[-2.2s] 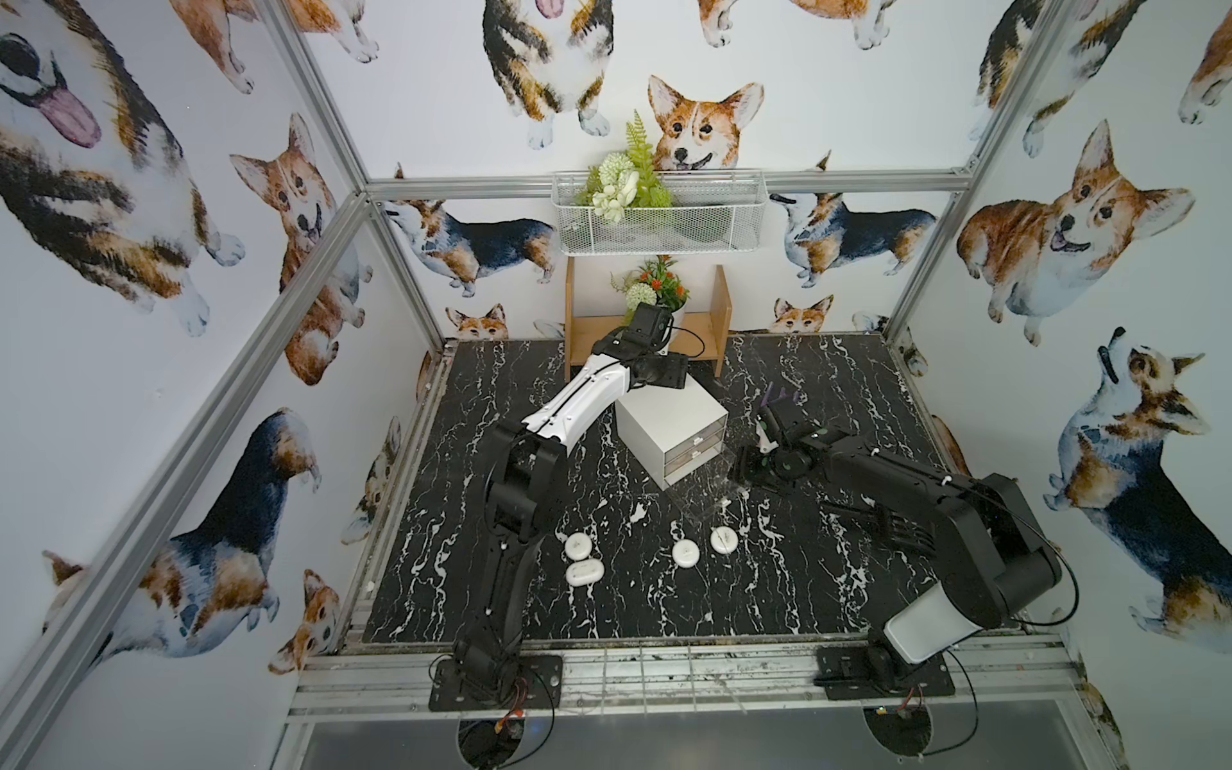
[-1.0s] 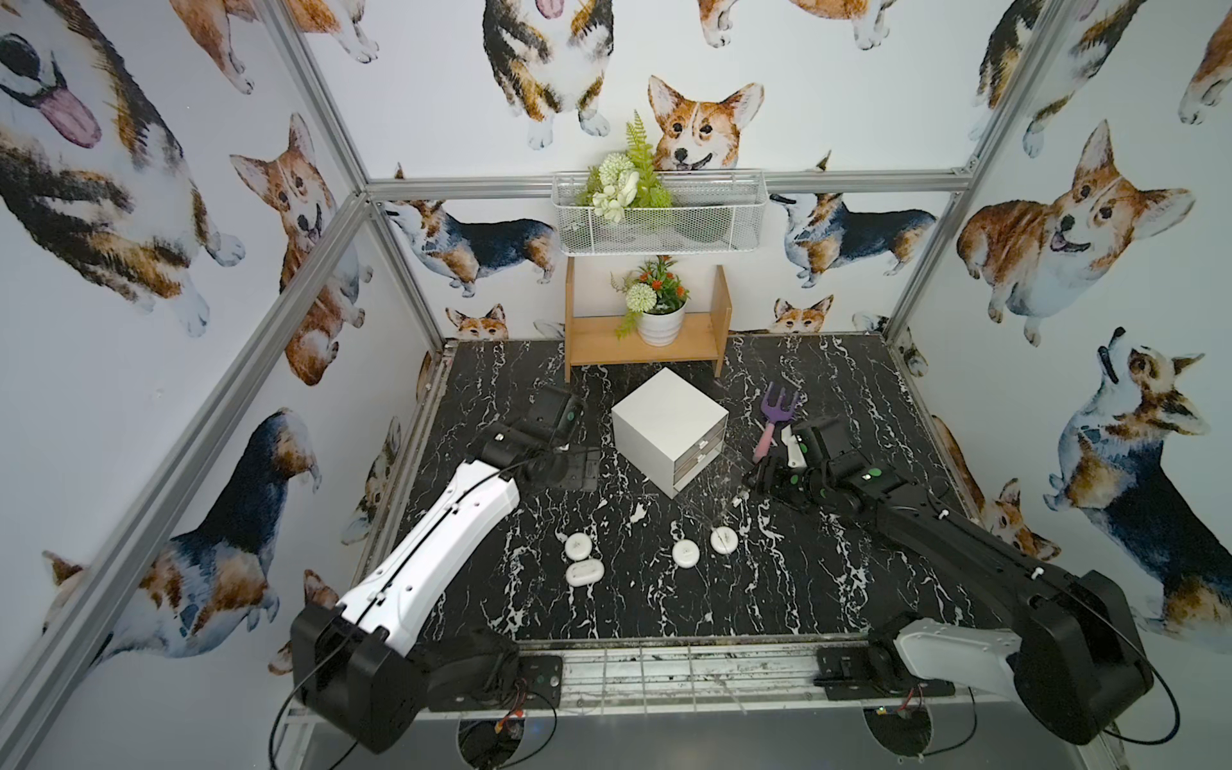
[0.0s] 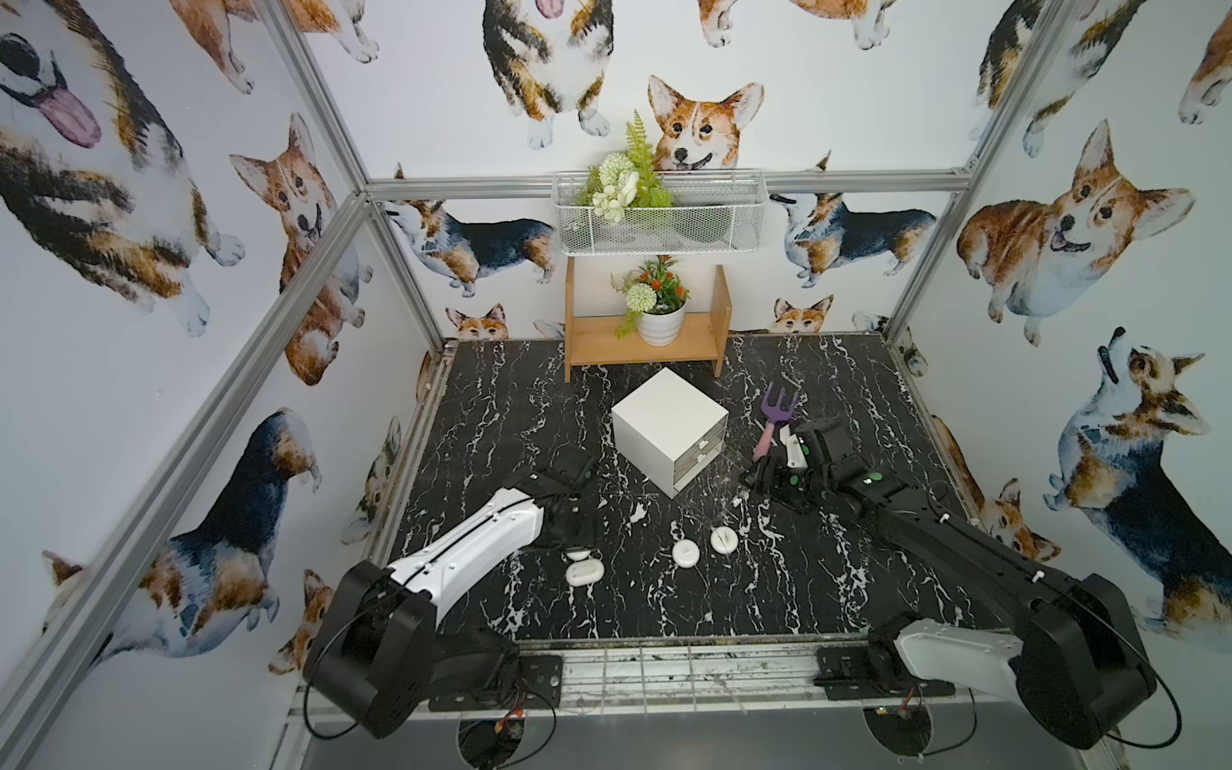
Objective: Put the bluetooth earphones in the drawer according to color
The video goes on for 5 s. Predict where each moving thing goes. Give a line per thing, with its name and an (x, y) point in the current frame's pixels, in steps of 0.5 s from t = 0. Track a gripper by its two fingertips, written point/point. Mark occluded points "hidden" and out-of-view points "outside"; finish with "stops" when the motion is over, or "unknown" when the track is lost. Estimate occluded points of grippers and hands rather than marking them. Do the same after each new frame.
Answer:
white oval earphone case: (585, 572) (585, 572) (586, 583) (589, 634) (589, 667) (589, 674) (589, 674) hidden hidden (566, 626) (564, 611)
white round earphone case: (578, 547) (578, 547) (577, 557) (575, 603) (574, 631) (574, 637) (574, 637) (574, 637) (570, 632) (555, 614) (543, 600)
left gripper: (595, 547)/(564, 547) (595, 545)/(564, 545) (595, 542)/(569, 544) (597, 543)/(572, 545) (600, 556)/(573, 558) (577, 530)/(551, 534) (547, 495)/(522, 501) (533, 491)/(509, 501) stops
right gripper: (745, 487)/(753, 470) (747, 487)/(755, 470) (751, 487)/(758, 470) (749, 488)/(757, 470) (743, 490)/(750, 473) (705, 551)/(706, 531) (660, 626)/(653, 603) (611, 690)/(598, 667) (591, 708)/(576, 684) (583, 670)/(569, 645) (585, 623)/(573, 600)

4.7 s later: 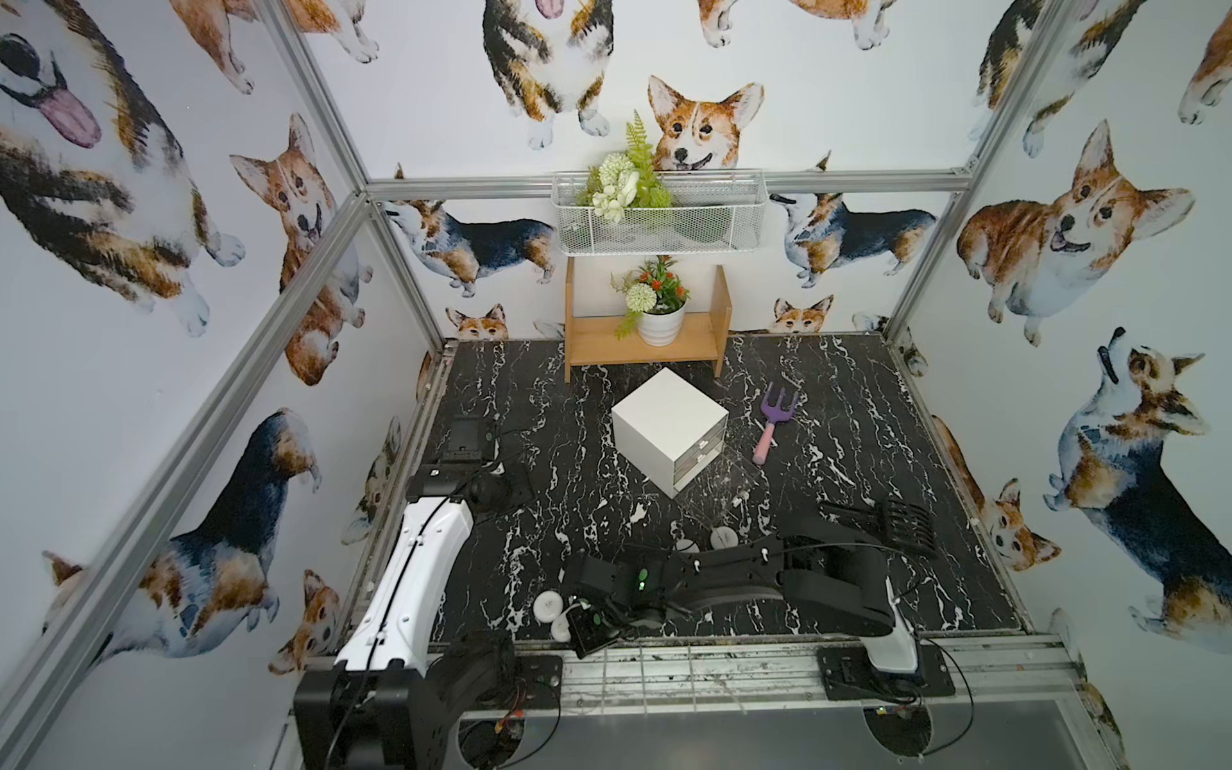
white oval earphone case: (566, 626) (563, 602) (562, 598) (560, 600) (572, 601) (590, 602) (597, 604) (597, 604) (597, 604) (597, 604) hidden
white round earphone case: (549, 606) (539, 595) (537, 593) (535, 592) stops
right gripper: (579, 654)/(566, 629) (589, 602)/(577, 580) (579, 596)/(560, 581) (570, 601)/(545, 592) (581, 599)/(554, 597) (606, 586)/(580, 589) (626, 577)/(603, 581) (636, 583)/(611, 588) (633, 598)/(607, 596) (617, 640)/(591, 622) (607, 642)/(581, 621)

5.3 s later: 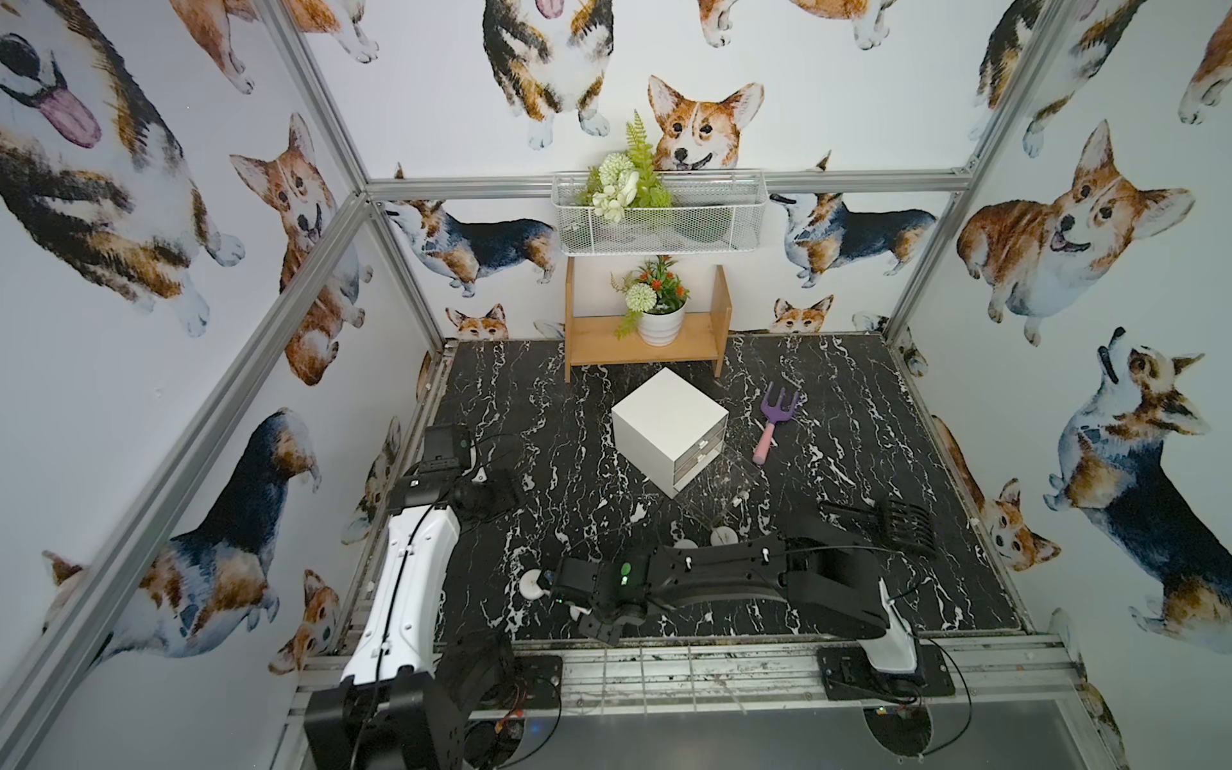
white oval earphone case: (587, 608) (624, 537) (737, 460) (739, 479) (728, 477) (716, 476) stops
left gripper: (520, 499)/(499, 512) (520, 499)/(499, 512) (520, 499)/(499, 512) (520, 499)/(499, 512) (520, 499)/(499, 512) (520, 499)/(499, 512) (528, 509)/(506, 523) (546, 541)/(522, 554) (554, 567)/(526, 580) (553, 574)/(522, 586) (549, 577)/(520, 587)
right gripper: (603, 637)/(579, 618) (635, 568)/(618, 547) (733, 487)/(728, 468) (739, 487)/(728, 470) (732, 483)/(718, 470) (724, 472)/(711, 458) (729, 460)/(718, 444) (748, 455)/(741, 438) (756, 461)/(748, 443) stops

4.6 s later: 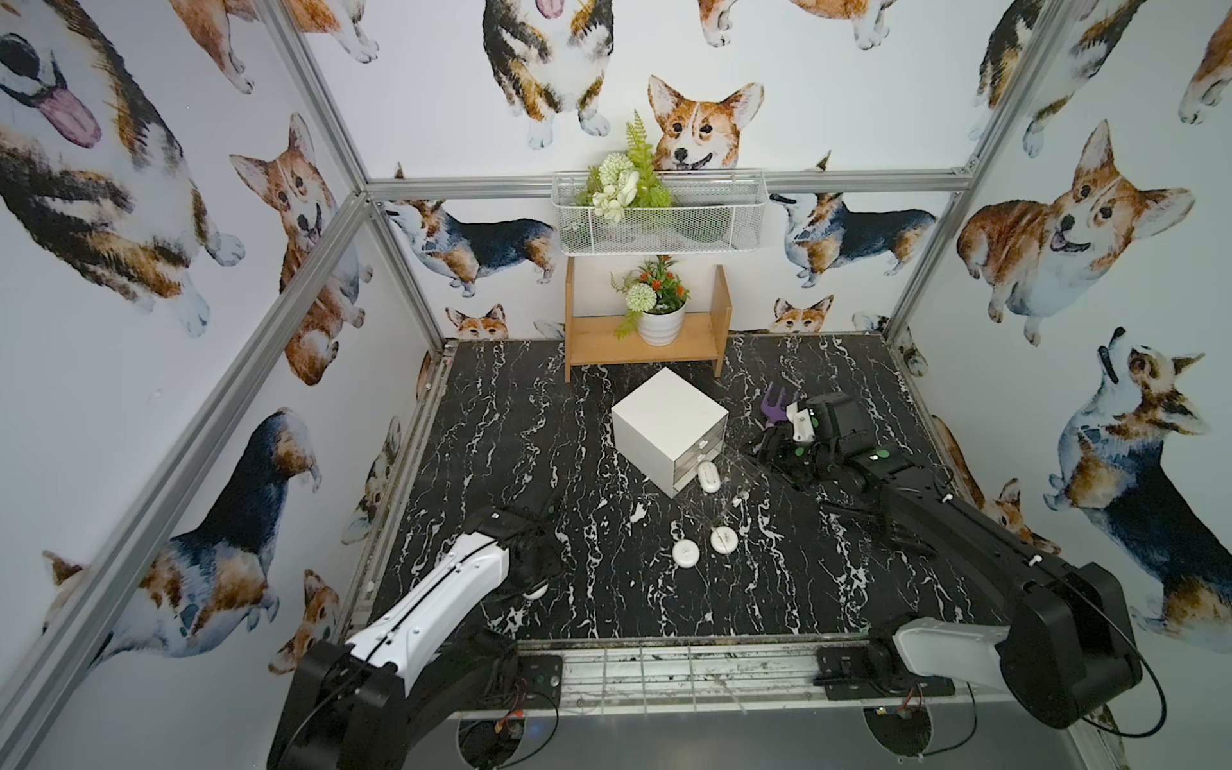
white round earphone case: (533, 583) (533, 583) hidden hidden hidden hidden hidden hidden hidden (689, 491) hidden
left gripper: (552, 576)/(522, 587) (549, 577)/(520, 587) (551, 574)/(524, 583) (597, 530)/(573, 540) (691, 524)/(668, 527) (742, 514)/(719, 511) (719, 497)/(696, 491) (709, 498)/(686, 490) (705, 496)/(681, 486) (707, 500)/(678, 489) (711, 529)/(681, 517)
right gripper: (755, 462)/(747, 445) (757, 462)/(751, 445) (764, 462)/(758, 445) (769, 464)/(763, 446) (798, 455)/(795, 438) (824, 448)/(824, 430) stops

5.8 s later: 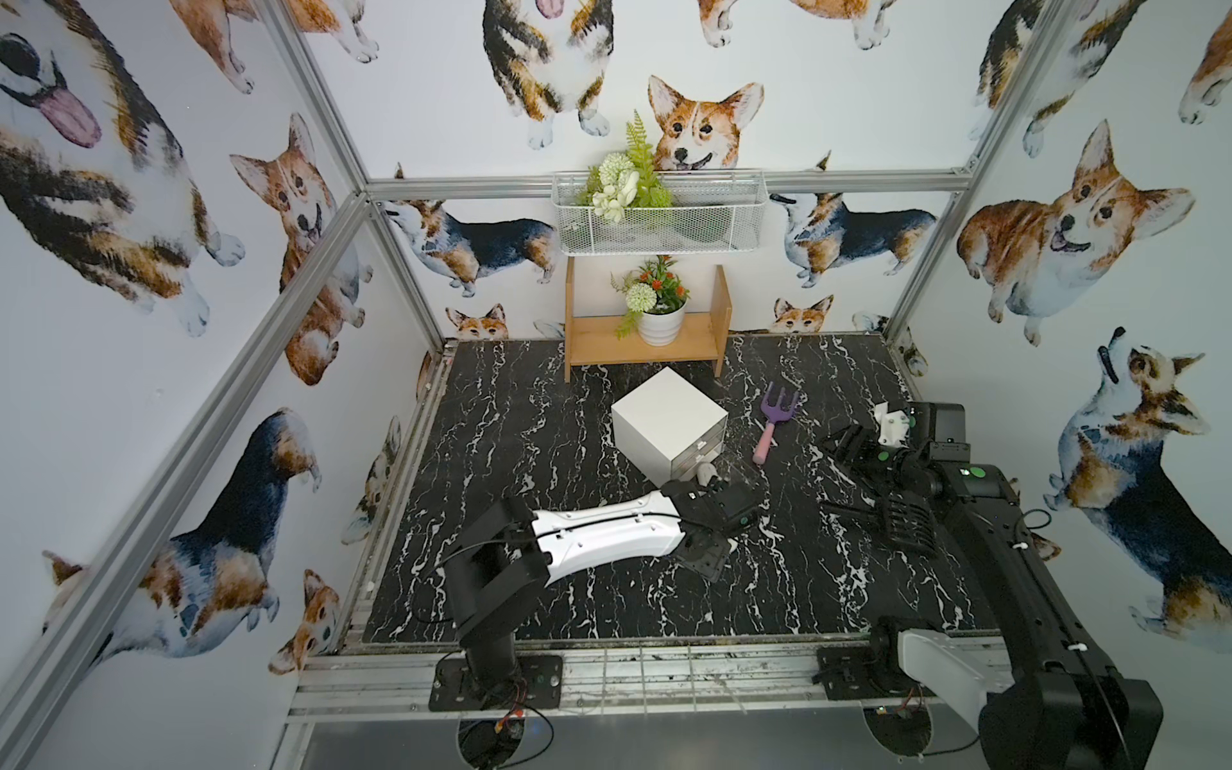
left gripper: (716, 574)/(685, 562) (708, 572)/(677, 557) (702, 566)/(675, 551) (699, 561)/(674, 547) (705, 550)/(680, 536) (725, 513)/(701, 501) (745, 477)/(722, 466) (744, 476)/(721, 465) (743, 475)/(720, 464) (746, 475)/(719, 463) (755, 474)/(728, 460)

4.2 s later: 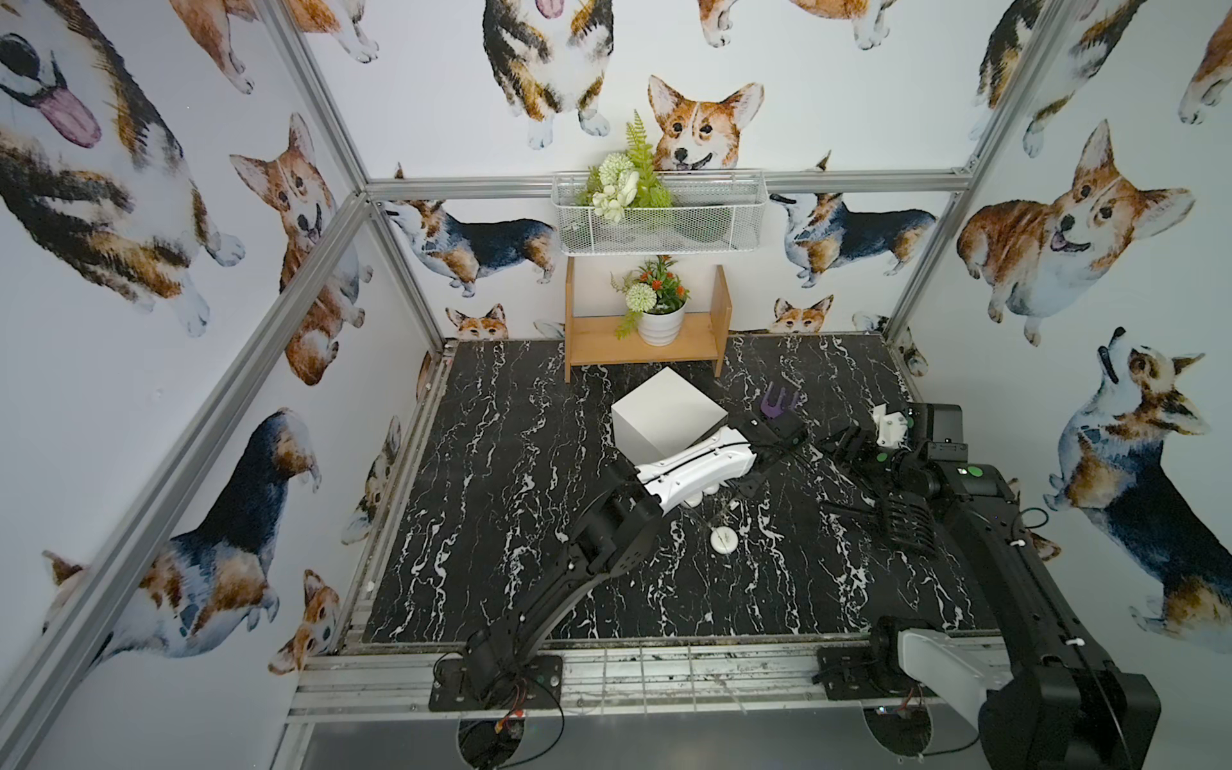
left gripper: (743, 475)/(720, 464) (749, 475)/(718, 462) (708, 484)/(681, 478) (631, 507)/(602, 511) (621, 516)/(591, 518) (624, 512)/(594, 514) (623, 512)/(592, 514) (618, 516)/(587, 518) (614, 515)/(584, 517) stops
right gripper: (822, 456)/(822, 439) (826, 452)/(826, 435) (794, 494)/(796, 475) (746, 547)/(748, 526) (730, 554)/(729, 531) (729, 555)/(727, 531) (728, 559)/(723, 534) (728, 564)/(718, 541) (727, 560)/(716, 537) (726, 556)/(715, 534) (724, 544)/(712, 523)

